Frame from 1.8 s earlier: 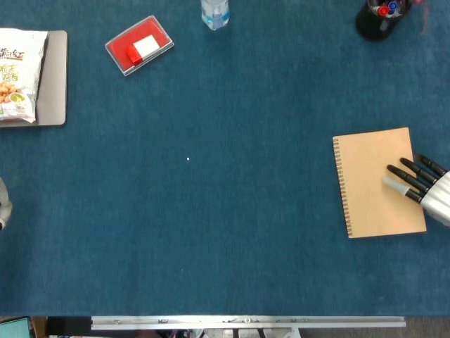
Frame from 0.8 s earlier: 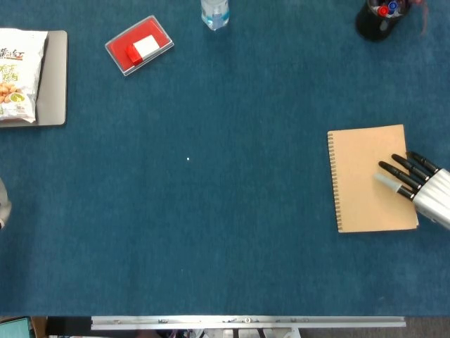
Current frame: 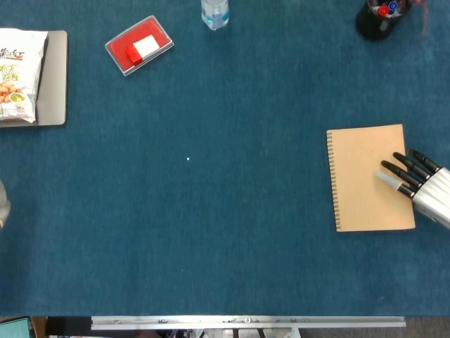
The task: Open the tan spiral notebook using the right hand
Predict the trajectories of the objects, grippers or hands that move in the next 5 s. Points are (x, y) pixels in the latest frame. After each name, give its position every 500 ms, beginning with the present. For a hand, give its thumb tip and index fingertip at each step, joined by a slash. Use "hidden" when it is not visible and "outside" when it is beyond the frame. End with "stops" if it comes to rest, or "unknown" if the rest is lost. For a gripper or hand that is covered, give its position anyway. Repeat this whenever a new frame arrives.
tan spiral notebook: (371, 178) (371, 178) (363, 175) (358, 172) (358, 172) (358, 172) (358, 172) (356, 171) (349, 166) (344, 162) (343, 162)
right robot hand: (406, 194)/(375, 173) (402, 194)/(371, 173) (396, 191)/(365, 169) (392, 189)/(363, 169) (392, 189)/(367, 173) (393, 191)/(367, 173) (396, 193)/(364, 170) (386, 192)/(355, 168) (378, 188)/(348, 164) (373, 185)/(345, 161) (372, 186)/(346, 164)

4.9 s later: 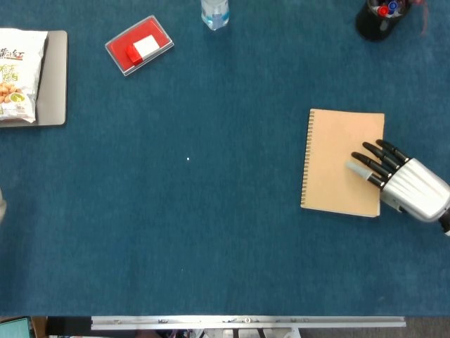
tan spiral notebook: (344, 162) (342, 161) (333, 155) (333, 155) (333, 155) (332, 153) (353, 166) (376, 182) (379, 187) (375, 187) (362, 185)
right robot hand: (373, 186)/(346, 163) (371, 185)/(345, 164) (361, 178)/(336, 159) (361, 177)/(347, 168) (360, 175)/(357, 172) (363, 172)/(360, 168) (386, 182)/(384, 178) (401, 197)/(399, 193) (381, 196)/(378, 190) (348, 191)/(345, 185) (323, 191)/(315, 182)

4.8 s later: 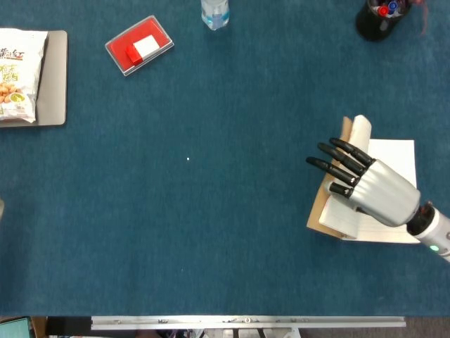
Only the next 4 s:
tan spiral notebook: (368, 185) (351, 185) (346, 185) (344, 186) (345, 185) (345, 185) (350, 187) stops
right robot hand: (329, 192)/(326, 186) (311, 189)/(293, 174) (298, 193)/(277, 171) (293, 201)/(272, 171) (296, 204)/(277, 172) (313, 202)/(295, 171) (337, 197)/(321, 169) (368, 192)/(350, 159) (420, 182)/(407, 140)

